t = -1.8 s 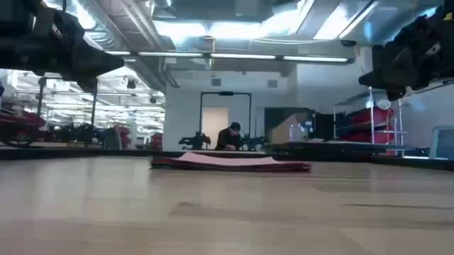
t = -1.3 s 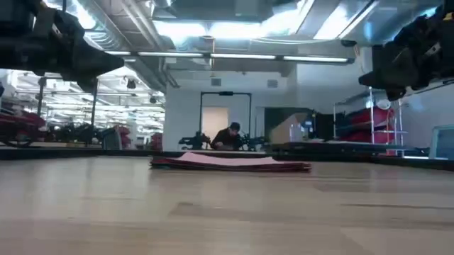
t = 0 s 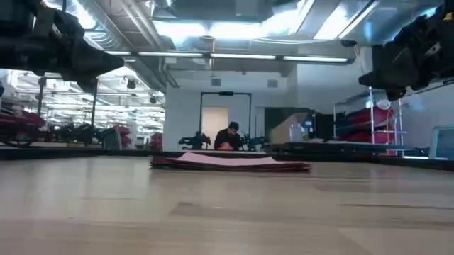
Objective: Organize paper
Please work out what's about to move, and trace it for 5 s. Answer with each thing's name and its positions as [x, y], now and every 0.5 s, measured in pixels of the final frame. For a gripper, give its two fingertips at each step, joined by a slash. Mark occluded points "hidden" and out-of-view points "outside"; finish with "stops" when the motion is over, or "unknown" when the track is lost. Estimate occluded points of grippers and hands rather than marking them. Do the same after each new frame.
left gripper: [124, 63]/[123, 61] [124, 63]/[123, 61] [124, 63]/[123, 61] [124, 63]/[123, 61] [124, 63]/[123, 61] [137, 65]/[136, 63] [156, 88]/[157, 86] [178, 128]/[182, 126] [184, 142]/[192, 139] [180, 151]/[190, 148] [182, 157]/[191, 155]
right gripper: [359, 81]/[359, 79] [359, 81]/[359, 79] [359, 81]/[359, 79] [359, 81]/[359, 79] [359, 81]/[359, 79] [359, 81]/[359, 79] [358, 70]/[358, 67] [356, 45]/[356, 42] [358, 33]/[358, 30] stops

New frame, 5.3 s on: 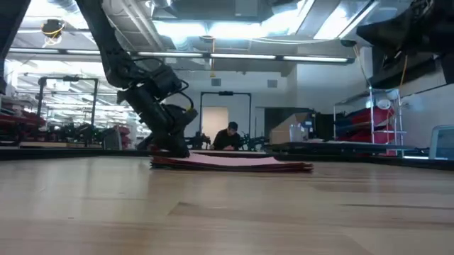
left gripper: [187, 157]/[189, 155] [186, 145]/[188, 143] [182, 143]/[184, 141] [183, 148]/[186, 146] [181, 152]/[188, 149] [184, 153]/[188, 151] [185, 155]/[187, 153] [183, 156]/[188, 153] [182, 156]/[190, 153] [184, 154]/[188, 152] [184, 150]/[186, 149]

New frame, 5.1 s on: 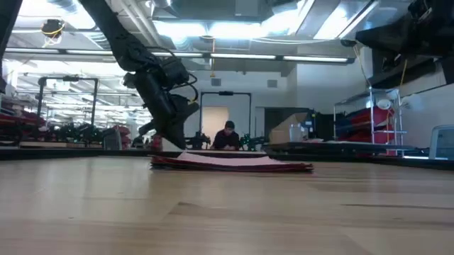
pink paper sheet: [223, 159] [223, 159] [223, 159] [223, 159] [223, 159] [223, 160] [223, 159] [215, 159] [201, 159] [190, 159] [190, 159]
left gripper: [184, 149]/[186, 148] [183, 151]/[185, 150] [184, 149]/[187, 147] [183, 147]/[186, 145] [179, 150]/[185, 148] [176, 155]/[186, 155] [178, 153]/[185, 152] [166, 147]/[168, 146] [140, 143]/[143, 142] [124, 142]/[127, 141] [144, 152]/[147, 151]

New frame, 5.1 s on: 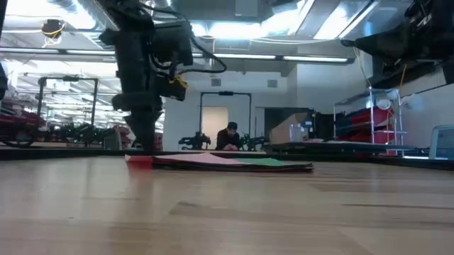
pink paper sheet: [190, 159] [151, 160] [119, 161] [118, 161] [112, 160] [109, 160] [99, 160] [89, 160] stops
left gripper: [148, 154]/[151, 153] [114, 152]/[118, 151] [89, 152]/[92, 151] [87, 160]/[91, 159] [67, 158]/[70, 158] [89, 155]/[92, 154] [98, 161]/[101, 160] [96, 157]/[99, 156] [116, 150]/[119, 149] [128, 145]/[131, 144] [135, 141]/[138, 140]

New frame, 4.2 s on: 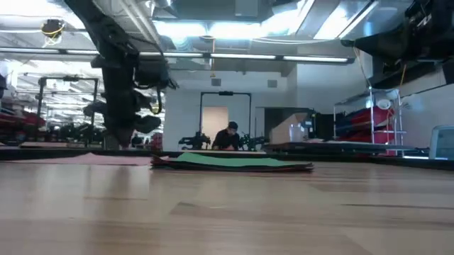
green paper sheet: [228, 161] [228, 161] [228, 161] [228, 161] [228, 161] [228, 161] [228, 161] [228, 161] [228, 161] [228, 161] [219, 159]
left gripper: [123, 147]/[126, 147] [131, 143]/[133, 143] [138, 139]/[140, 139] [131, 143]/[134, 142] [89, 163]/[92, 162] [90, 157]/[94, 156] [119, 137]/[123, 136] [152, 112]/[157, 110] [151, 145]/[159, 143] [156, 159]/[163, 150] [145, 143]/[151, 138]

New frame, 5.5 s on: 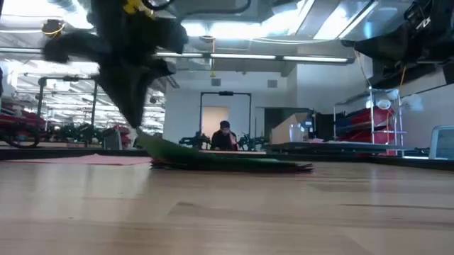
green paper sheet: [209, 157] [128, 157] [64, 176] [51, 178] [40, 176] [29, 174] [25, 174] stops
left gripper: [135, 128]/[138, 127] [0, 115]/[4, 113] outside outside outside outside outside outside [31, 192]/[47, 189] outside outside

